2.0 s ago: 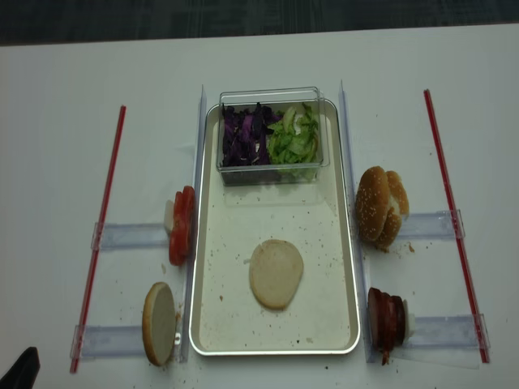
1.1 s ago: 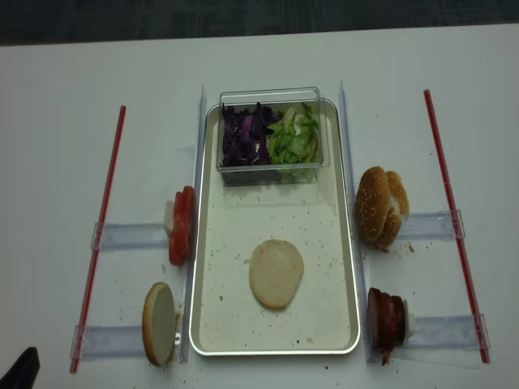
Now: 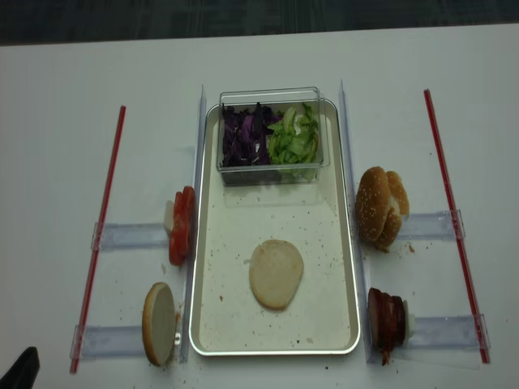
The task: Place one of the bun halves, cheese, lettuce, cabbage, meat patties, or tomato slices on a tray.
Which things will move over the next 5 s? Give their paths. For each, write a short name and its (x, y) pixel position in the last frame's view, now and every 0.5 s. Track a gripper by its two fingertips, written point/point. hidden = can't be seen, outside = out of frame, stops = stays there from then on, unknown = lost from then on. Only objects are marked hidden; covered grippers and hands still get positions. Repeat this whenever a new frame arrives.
right gripper: outside (500, 88)/(517, 88) (450, 67)/(508, 66) (418, 90)/(474, 90) (410, 112)/(464, 112) (399, 114)/(451, 111) (367, 126)/(417, 116) (327, 143)/(373, 127) (294, 136)/(340, 119) (291, 125)/(337, 109) (285, 134)/(327, 116)

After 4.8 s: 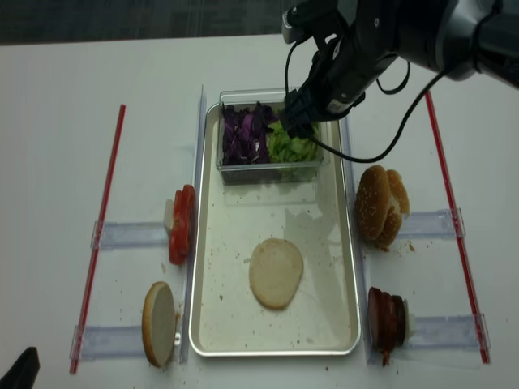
green lettuce leaf: (293, 141) (293, 141) (293, 141) (293, 141) (293, 142) (293, 144) (293, 144) (293, 143) (289, 133) (286, 119) (284, 92)
right gripper: (291, 138)/(336, 121) (278, 129)/(318, 111) (277, 131)/(311, 113) (278, 141)/(310, 124) (279, 148)/(309, 134) (282, 150)/(306, 137) (290, 147)/(299, 142) (291, 143)/(296, 140) (287, 125)/(292, 123) (283, 106)/(287, 103) (281, 81)/(286, 78)

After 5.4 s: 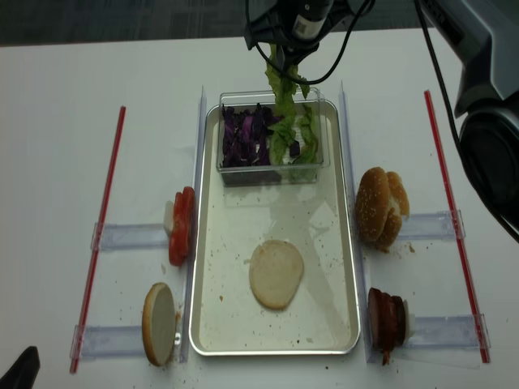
green lettuce leaf: (285, 79) (280, 84) (275, 90) (271, 150) (268, 228) (268, 268) (270, 274) (273, 280) (274, 280) (276, 277) (277, 276)
right gripper: (283, 71)/(288, 69) (276, 76)/(281, 74) (269, 81)/(273, 79) (263, 142)/(268, 139) (258, 220)/(263, 216) (257, 261)/(262, 257) (259, 267)/(264, 264) (261, 274)/(266, 271) (264, 274)/(269, 271) (266, 271)/(271, 267) (268, 270)/(273, 267)

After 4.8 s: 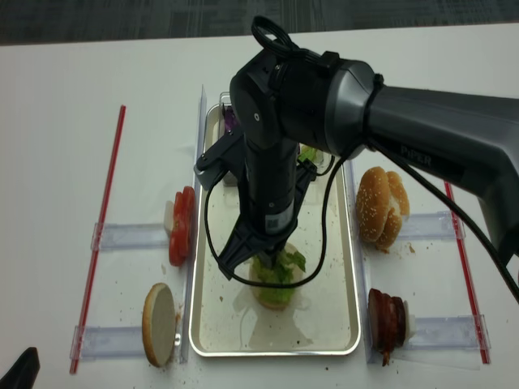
green lettuce leaf: (277, 275) (279, 280) (278, 286) stops
right gripper: (268, 268)/(272, 265) (270, 274)/(275, 271) (267, 277)/(281, 267) (257, 283)/(292, 248) (254, 283)/(296, 238) (232, 248)/(278, 198) (225, 224)/(274, 167) (239, 206)/(287, 147) (276, 162)/(323, 115) (336, 119)/(385, 89) (399, 89)/(453, 73)

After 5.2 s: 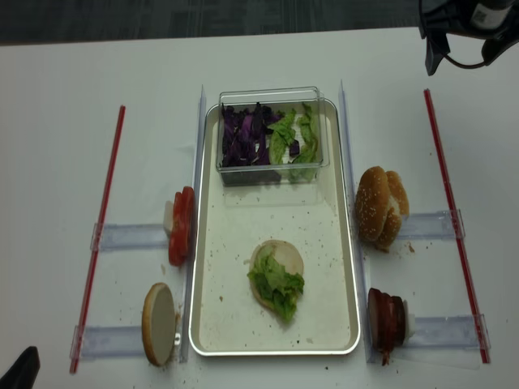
right gripper: (430, 75)/(487, 65) (450, 88)/(497, 79) (470, 101)/(508, 94) (491, 114)/(517, 108) outside outside outside outside outside outside outside

